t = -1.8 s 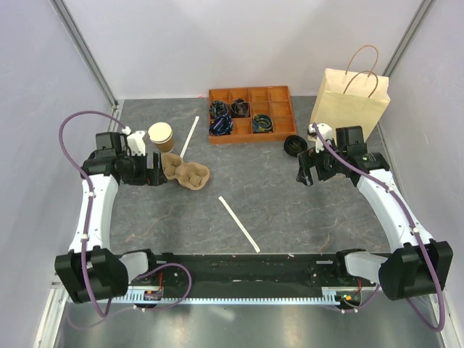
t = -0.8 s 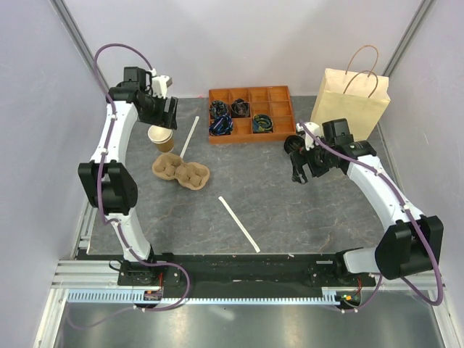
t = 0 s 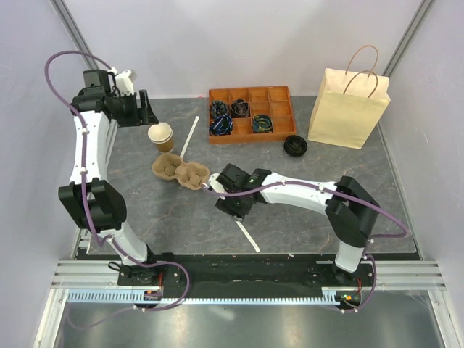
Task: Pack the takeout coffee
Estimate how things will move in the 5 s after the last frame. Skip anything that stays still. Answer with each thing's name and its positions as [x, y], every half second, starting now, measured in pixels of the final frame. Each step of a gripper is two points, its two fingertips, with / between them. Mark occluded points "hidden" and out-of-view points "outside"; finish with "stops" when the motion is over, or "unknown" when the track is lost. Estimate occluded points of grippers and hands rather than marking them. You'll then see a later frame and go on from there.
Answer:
white wrapped straw: [239, 225] [242, 214] [234, 184] [216, 152] [211, 151] stops
robot's left gripper: [142, 123]/[159, 122] [141, 127]/[157, 124] [143, 129]/[159, 125] [142, 131]/[157, 127] [148, 126]/[163, 126] [160, 130]/[168, 133] [161, 133]/[168, 136] [167, 137]/[171, 138] [167, 136]/[167, 136] [161, 131]/[161, 131] [162, 131]/[163, 131]
robot's right gripper: [236, 218]/[242, 207] [232, 216]/[236, 209] [233, 163]/[233, 163] [204, 143]/[204, 143] [190, 142]/[205, 130] [211, 126]/[229, 113] [214, 141]/[230, 129] [212, 144]/[229, 133] [212, 142]/[229, 131] [205, 140]/[221, 131] [201, 142]/[217, 135]

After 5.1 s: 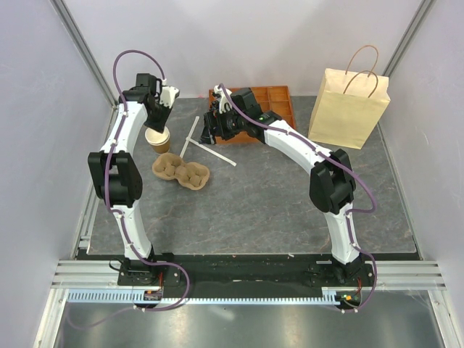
robot's right gripper: [201, 142]/[217, 135] [201, 142]/[217, 135] [199, 139]/[215, 132] [198, 140]/[214, 133] [198, 140]/[214, 134] [198, 140]/[214, 134] [198, 140]/[214, 134] [197, 140]/[212, 135] [187, 125]/[203, 123] [179, 134]/[194, 138] [172, 132]/[183, 135]

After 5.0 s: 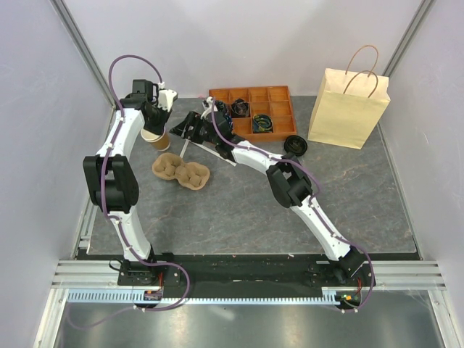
brown paper cup: [156, 137] [157, 138] [159, 139] [158, 139] [158, 139] [156, 140] [154, 141] [152, 138] [153, 129] [156, 124] [159, 123]
brown paper cup: [157, 139] [159, 140] [160, 141] [160, 141] [159, 141] [157, 142] [155, 143] [153, 140] [154, 131] [157, 126] [160, 125]
robot's left gripper: [163, 133]/[163, 133] [164, 135]/[164, 135] [165, 136]/[165, 136] [165, 136]/[165, 136] [165, 134]/[165, 134] [164, 133]/[164, 133] [164, 132]/[164, 132] [163, 126]/[163, 126] [161, 119]/[161, 119] [162, 113]/[162, 113] [167, 114]/[167, 114]
robot's right gripper: [171, 132]/[183, 135] [171, 131]/[180, 134] [166, 128]/[175, 132] [167, 131]/[175, 134] [167, 133]/[175, 136] [166, 133]/[173, 136] [166, 133]/[173, 136] [169, 139]/[177, 141] [169, 147]/[183, 144] [161, 149]/[173, 134] [159, 148]/[172, 132]

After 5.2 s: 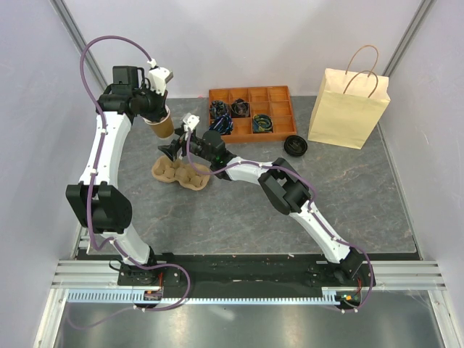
brown paper cup: [160, 123] [161, 125] [161, 125] [160, 123] [163, 129] [166, 132] [167, 132] [167, 133] [167, 133] [167, 133] [163, 129]
brown paper cup: [161, 125] [162, 128] [162, 127] [162, 125] [165, 131] [168, 134] stops
robot's left gripper: [167, 114]/[167, 114] [168, 116]/[168, 116] [168, 117]/[168, 117] [163, 111]/[163, 111] [158, 99]/[158, 99] [161, 116]/[166, 118] [163, 123]/[167, 125] [164, 125]/[168, 126] [166, 126]/[171, 127] [169, 128]/[169, 128] [165, 120]/[165, 120]
robot's right gripper: [159, 148]/[172, 131] [162, 142]/[176, 127] [162, 143]/[171, 130] [162, 140]/[171, 127] [168, 150]/[177, 137] [172, 150]/[180, 138] stops

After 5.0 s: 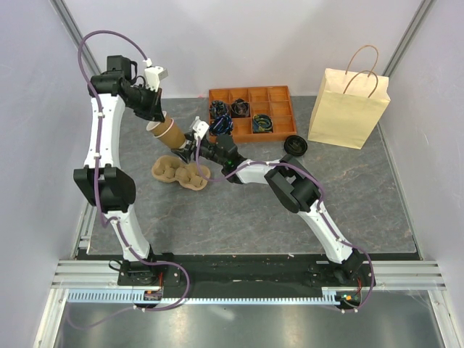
brown paper cup: [163, 128] [146, 111] [138, 119] [144, 135] [144, 137] stops
brown paper cup: [170, 135] [174, 134] [181, 126] [193, 111] [205, 116] [216, 121] [226, 139] [228, 163] [237, 183] [242, 196] [249, 197]
robot's left gripper: [164, 120]/[164, 120] [145, 96]/[145, 96] [144, 115]/[144, 115] [152, 131]/[152, 131] [150, 134]/[159, 137] [149, 85]/[167, 90] [202, 127]/[209, 134] [220, 154]/[220, 154] [230, 176]/[230, 176] [237, 189]/[237, 189] [239, 186]/[247, 192]
robot's right gripper: [173, 150]/[181, 136] [177, 151]/[185, 138] [185, 141]/[193, 127] [193, 128]/[203, 114] [198, 127]/[208, 113] [218, 133]/[227, 116] [236, 165]/[241, 143] [235, 180]/[240, 154] [269, 182]/[279, 159] [291, 174]/[305, 158] [294, 169]/[310, 153]

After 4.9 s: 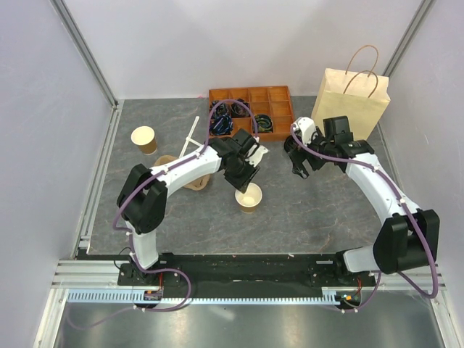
robot's left gripper: [240, 188]/[245, 192] [245, 151]/[261, 164] [198, 128]/[216, 136] [199, 133]/[216, 142] stops
robot's right gripper: [294, 171]/[310, 155] [288, 157]/[299, 146] [288, 156]/[294, 149] [289, 157]/[294, 152] [290, 154]/[296, 148] [292, 149]/[297, 144] [292, 151]/[294, 149] [290, 151]/[294, 147] [288, 150]/[292, 146] [288, 152]/[291, 148] [285, 153]/[290, 148]

